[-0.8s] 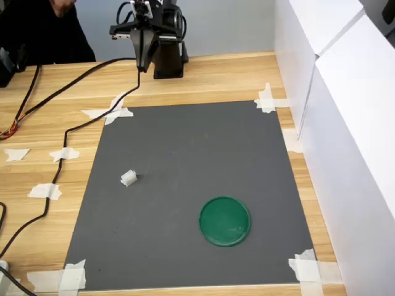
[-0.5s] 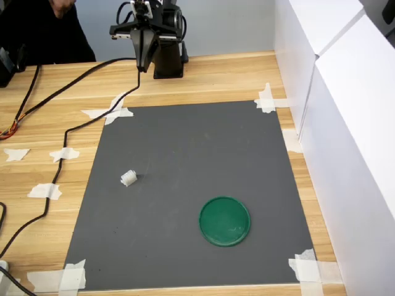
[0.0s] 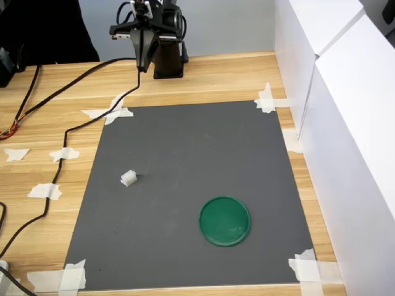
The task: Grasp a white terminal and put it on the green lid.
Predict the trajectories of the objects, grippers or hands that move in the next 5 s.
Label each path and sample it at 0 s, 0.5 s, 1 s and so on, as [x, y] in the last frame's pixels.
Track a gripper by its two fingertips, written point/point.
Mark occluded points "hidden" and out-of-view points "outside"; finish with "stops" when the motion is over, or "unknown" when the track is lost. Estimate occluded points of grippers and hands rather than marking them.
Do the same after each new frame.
black robot gripper: [140, 72]/[145, 72] [140, 72]/[145, 72] [141, 73]/[146, 73] [136, 66]/[142, 66] [135, 69]/[140, 69] [131, 87]/[141, 86] [115, 120]/[139, 117] [107, 156]/[138, 151] [112, 176]/[140, 170] [114, 185]/[142, 179] [115, 189]/[141, 183]

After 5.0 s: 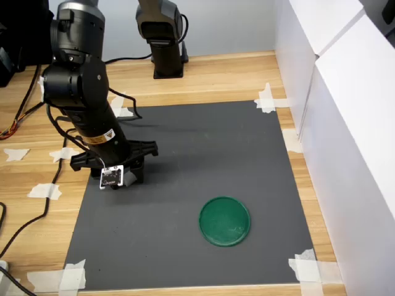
white terminal block: [129, 178] [126, 179] [130, 181] hidden hidden hidden hidden hidden [218, 216] stops
black robot gripper: [115, 189]/[141, 183] [116, 189]/[137, 184] [123, 190]/[142, 185] [184, 205]/[202, 199] [211, 217]/[228, 210] [211, 222]/[231, 214] [191, 207]/[213, 199] [158, 180]/[181, 175] [135, 144]/[154, 141] [126, 94]/[137, 93] [126, 67]/[131, 67]

